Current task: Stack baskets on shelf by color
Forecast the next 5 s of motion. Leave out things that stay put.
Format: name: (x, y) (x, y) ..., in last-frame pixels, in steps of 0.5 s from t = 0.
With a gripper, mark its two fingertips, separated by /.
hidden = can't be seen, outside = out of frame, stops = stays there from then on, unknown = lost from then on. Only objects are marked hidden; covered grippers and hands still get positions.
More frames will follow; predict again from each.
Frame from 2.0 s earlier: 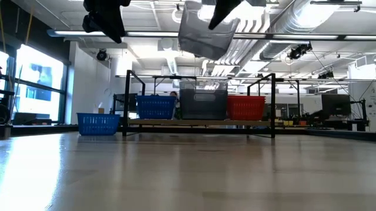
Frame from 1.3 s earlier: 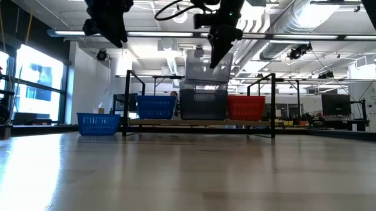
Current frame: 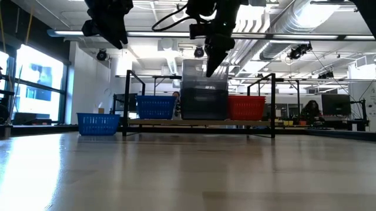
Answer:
translucent gray bin: (204, 79) (203, 88) (202, 94) stops
blue plastic basket: (98, 124) (98, 124) (98, 124) (98, 124) (98, 124) (98, 124) (97, 122) (93, 120) (97, 90) (112, 48) (137, 21)
robot's left gripper: (122, 48)/(126, 44) (121, 48)/(126, 43) (109, 50)/(112, 46) (84, 74)/(85, 72) (79, 100)/(81, 101) (85, 108)/(87, 110) (83, 118)/(84, 121) (76, 118)/(76, 118) (83, 88)/(83, 88) (102, 45)/(102, 45) (129, 19)/(129, 19)
robot's right gripper: (208, 76)/(208, 76) (204, 72)/(204, 72) (201, 52)/(202, 53) (204, 37)/(205, 38) (204, 37)/(205, 38) (203, 37)/(205, 38) (203, 37)/(205, 38) (203, 36)/(205, 38) (202, 32)/(205, 33) (203, 32)/(207, 33) (210, 24)/(214, 23)

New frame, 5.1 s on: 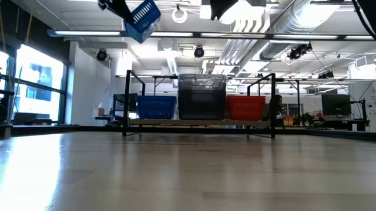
blue plastic basket: (142, 21) (161, 45) (159, 67) (158, 82) (158, 90) (157, 97) (156, 104) stops
robot's left gripper: (133, 22)/(133, 22) (149, 46)/(149, 46) (145, 66)/(145, 66) (143, 79)/(143, 79) (142, 89)/(142, 89) (143, 91)/(142, 91) (141, 87)/(140, 88) (141, 62)/(141, 61) (132, 37)/(133, 34) (108, 30)/(108, 25) (93, 16)/(89, 7)
robot's right gripper: (212, 20)/(216, 20) (221, 27)/(225, 26) (223, 29)/(227, 28) (223, 29)/(226, 28) (223, 29)/(226, 28) (223, 29)/(226, 28) (222, 30)/(225, 29) (229, 32)/(232, 31) (249, 43)/(252, 42) (258, 39)/(261, 41) (254, 27)/(256, 32)

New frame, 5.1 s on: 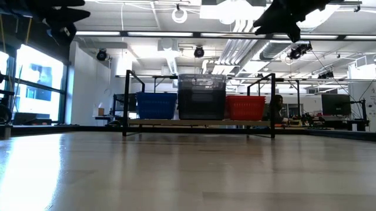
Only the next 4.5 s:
robot's left gripper: (91, 14)/(87, 5) (90, 32)/(85, 23) (95, 54)/(92, 47) (94, 63)/(92, 56) (92, 68)/(90, 63) stops
robot's right gripper: (253, 26)/(255, 31) (266, 32)/(266, 38) (290, 22)/(289, 28) (299, 38)/(299, 44) (291, 62)/(290, 67) stops

